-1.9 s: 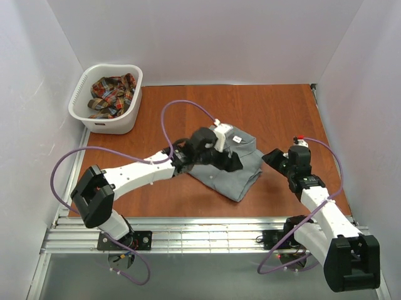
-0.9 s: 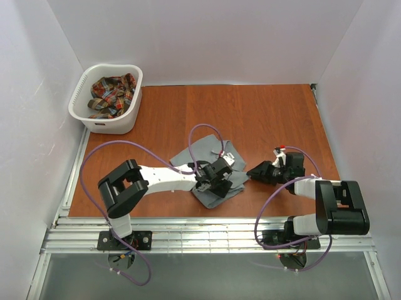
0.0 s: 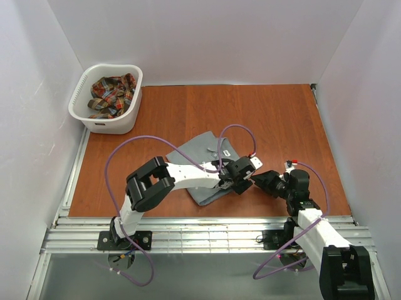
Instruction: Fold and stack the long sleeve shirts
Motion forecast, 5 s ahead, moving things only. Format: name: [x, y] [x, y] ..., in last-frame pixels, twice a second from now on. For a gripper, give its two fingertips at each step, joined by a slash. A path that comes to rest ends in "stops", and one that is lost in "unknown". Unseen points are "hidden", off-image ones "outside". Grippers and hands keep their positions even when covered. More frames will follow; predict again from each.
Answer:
left gripper: [246, 189]/[240, 194] [244, 184]/[239, 187] [242, 183]/[237, 186] [242, 183]/[237, 186] [242, 182]/[237, 186] [239, 183]/[233, 187] [220, 196]/[215, 199] [213, 203]/[209, 206] [213, 207]/[209, 210] [210, 185]/[206, 186] [198, 164]/[194, 164]
right gripper: [251, 177]/[255, 184] [249, 181]/[252, 188] [239, 182]/[242, 189] [238, 182]/[241, 188] [238, 182]/[241, 187] [240, 181]/[241, 186] [242, 178]/[242, 183] [240, 173]/[241, 178] [238, 166]/[239, 170] [229, 162]/[232, 166] [218, 163]/[224, 167]

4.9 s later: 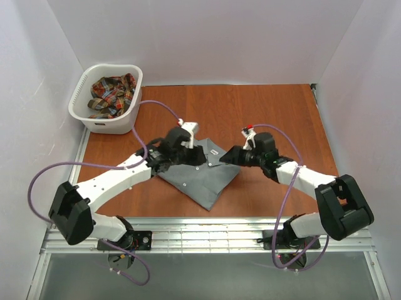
folded gray button-up shirt: [199, 171] [199, 171] [200, 169] [201, 167] [202, 165] [209, 161] [225, 155] [229, 153] [243, 138] [258, 124] [271, 111]
left gripper: [206, 161]/[203, 161] [175, 172]/[167, 177] [180, 162]/[168, 168] [178, 165]/[166, 171] [176, 168]/[165, 174] [184, 172]/[174, 177] [200, 174]/[193, 178] [186, 160]/[175, 170] [173, 156]/[165, 163] [161, 153]/[155, 156] [150, 150]/[146, 150]
right gripper: [219, 159]/[225, 163] [223, 169]/[228, 173] [226, 154]/[230, 157] [232, 159]/[236, 162] [239, 164]/[242, 167] [242, 171]/[247, 175] [240, 178]/[249, 187] [237, 170]/[247, 185] [249, 155]/[255, 168] [261, 140]/[264, 151] [272, 126]/[273, 135]

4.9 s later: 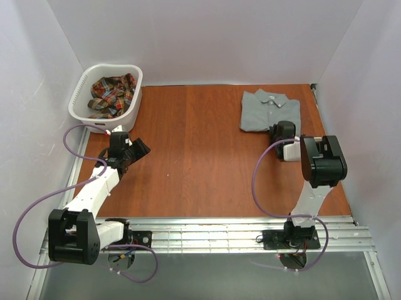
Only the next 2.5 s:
folded gray button-up shirt: [271, 112] [276, 107] [282, 101] stops
left gripper: [150, 150]/[146, 150] [150, 146]/[146, 147] [150, 142]/[146, 144] [126, 140]/[124, 147] [118, 160]/[116, 171] [115, 160]/[114, 171]
right gripper: [271, 127]/[271, 136] [283, 116]/[286, 127] [294, 104]/[301, 117] [314, 128]/[331, 143] [322, 157]/[357, 163] [316, 158]/[352, 162]

